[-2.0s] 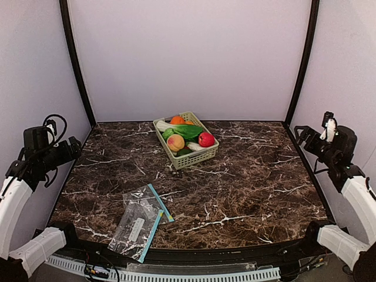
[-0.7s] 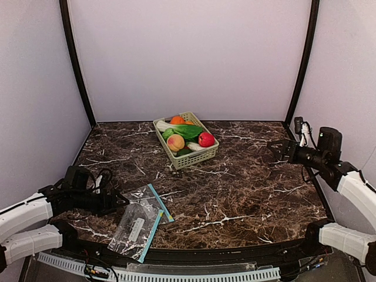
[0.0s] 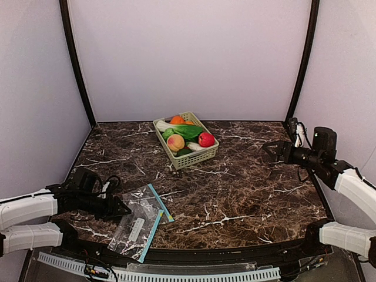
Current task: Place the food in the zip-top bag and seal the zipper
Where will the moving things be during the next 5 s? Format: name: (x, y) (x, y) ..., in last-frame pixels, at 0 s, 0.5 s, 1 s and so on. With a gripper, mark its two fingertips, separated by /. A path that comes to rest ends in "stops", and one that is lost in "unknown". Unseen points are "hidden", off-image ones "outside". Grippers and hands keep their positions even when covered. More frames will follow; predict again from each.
clear zip-top bag with blue zipper: (136, 230) (137, 230) (138, 217) (154, 178) (169, 155) (168, 150) (167, 154) (167, 156) (167, 156) (172, 158) (196, 174)
left gripper: (131, 210)/(130, 213) (129, 213)/(129, 214) (132, 198)/(132, 200) (147, 159)/(147, 160) (159, 138)/(159, 140) (158, 135)/(158, 136) (156, 138)/(156, 140) (156, 140)/(156, 142) (156, 140)/(156, 142) (156, 138)/(156, 146) (160, 136)/(166, 152)
right gripper: (262, 145)/(263, 149) (262, 145)/(263, 149) (262, 144)/(264, 148) (260, 142)/(260, 147) (232, 141)/(232, 145) (205, 146)/(205, 150) (198, 140)/(197, 145) (197, 140)/(196, 144) (196, 138)/(196, 140) (197, 140)/(197, 141) (197, 155)/(197, 156)

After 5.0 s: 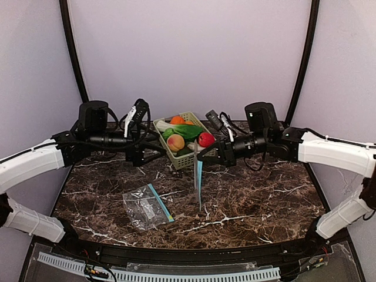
clear zip-top bag with blue zipper: (198, 175) (178, 198) (180, 206) (180, 203) (181, 201) (182, 200) (182, 199) (182, 199) (182, 197) (180, 196) (180, 200)
left gripper: (160, 136)/(166, 152) (179, 156)/(181, 172) (182, 172)/(182, 179) (183, 174)/(182, 177) (183, 175)/(182, 177) (184, 174)/(183, 176) (184, 173)/(184, 175) (184, 172)/(184, 174) (184, 170)/(183, 172) (183, 169)/(182, 170) (184, 172)/(184, 174)
right gripper: (197, 156)/(197, 157) (185, 172)/(185, 174) (184, 172)/(184, 175) (184, 172)/(184, 175) (189, 168)/(189, 174) (188, 169)/(188, 173) (187, 170)/(187, 173) (186, 170)/(186, 172) (186, 169)/(186, 171) (184, 169)/(185, 171) (184, 176)/(185, 178)

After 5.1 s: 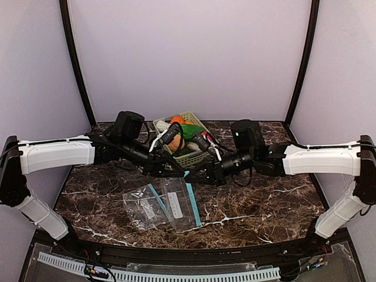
clear zip-top bag with blue zipper: (180, 202) (178, 200) (176, 199) (176, 195) (176, 191) (176, 187) (175, 182) (173, 180) stops
left gripper: (184, 173)/(184, 175) (184, 171)/(183, 173) (183, 169)/(182, 170) (181, 164)/(180, 166) (178, 159)/(178, 161) (175, 155)/(175, 157) (172, 152)/(172, 154) (170, 150)/(170, 151) stops
right gripper: (184, 177)/(185, 180) (184, 176)/(185, 178) (183, 175)/(184, 177) (183, 175)/(184, 178) (184, 176)/(184, 179) (184, 178)/(185, 180) (186, 182)/(186, 185) (187, 187)/(188, 189) (190, 193)/(190, 195) (193, 190)/(194, 194) (198, 179)/(197, 184)

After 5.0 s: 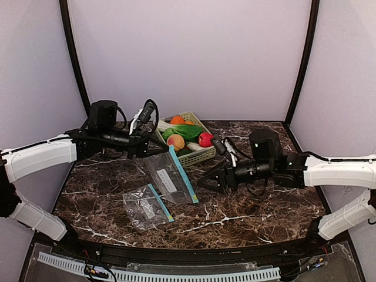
clear zip-top bag with blue zipper: (171, 177) (173, 186) (173, 188) (174, 189) (174, 189) (174, 189) (174, 190) (178, 184) (189, 173) (201, 165) (197, 171)
left gripper: (170, 148)/(169, 150) (174, 156)/(173, 158) (174, 158)/(174, 160) (175, 159)/(174, 161) (175, 159)/(175, 161) (175, 159)/(175, 161) (175, 159)/(175, 161) (174, 156)/(175, 161) (175, 154)/(177, 160) (176, 155)/(181, 158) (176, 160)/(181, 164)
right gripper: (199, 179)/(197, 184) (195, 179)/(193, 184) (191, 180)/(190, 185) (189, 180)/(189, 185) (187, 181)/(188, 186) (186, 182)/(188, 187) (186, 183)/(188, 189) (186, 182)/(188, 186) (192, 174)/(193, 176) (201, 164)/(202, 167) (195, 168)/(195, 170)

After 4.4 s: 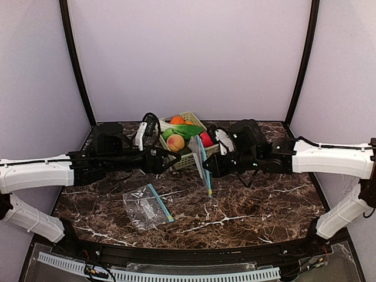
clear zip-top bag with blue zipper: (201, 164) (198, 170) (194, 176) (190, 181) (189, 180) (185, 176) (187, 177) (184, 174) (180, 171) (178, 172) (169, 168)
left gripper: (176, 155)/(181, 157) (176, 160)/(181, 163) (176, 165)/(180, 169) (176, 170)/(180, 175) (174, 174)/(176, 177) (169, 173)/(169, 175) (176, 172)/(177, 174) (177, 168)/(178, 170) (171, 170)/(171, 172) (164, 172)/(164, 174) (157, 165)/(157, 167)
right gripper: (202, 164)/(203, 166) (196, 167)/(196, 170) (189, 171)/(190, 173) (183, 174)/(183, 176) (183, 173)/(183, 175) (185, 170)/(185, 173) (181, 169)/(182, 172) (179, 170)/(179, 172) (183, 166)/(184, 168) (185, 165)/(186, 172) (178, 168)/(180, 179)

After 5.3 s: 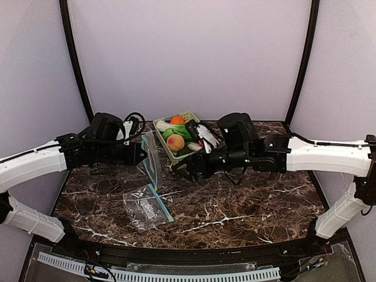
clear zip-top bag with blue zipper: (151, 160) (144, 159) (141, 159) (142, 160) (142, 160) (142, 160) (142, 160) (142, 160) (151, 171) (171, 169) (175, 166)
red apple: (206, 140) (206, 140) (206, 140) (206, 140) hidden hidden (204, 136) (204, 128) (208, 138) (194, 152) (170, 178)
left gripper: (147, 154)/(147, 156) (141, 152)/(141, 154) (138, 152)/(138, 154) (139, 154)/(139, 156) (139, 154)/(139, 156) (139, 154)/(139, 156) (140, 154)/(140, 156) (139, 154)/(139, 156) (151, 165)/(151, 167) (167, 162)/(167, 164) (170, 161)/(170, 163)
right gripper: (172, 166)/(175, 173) (192, 145)/(194, 157) (203, 132)/(205, 147) (199, 132)/(203, 146) (198, 132)/(202, 146) (196, 133)/(202, 146) (197, 130)/(201, 143) (200, 121)/(201, 135) (206, 132)/(204, 141) (195, 146)/(192, 157) (173, 171)/(167, 183)

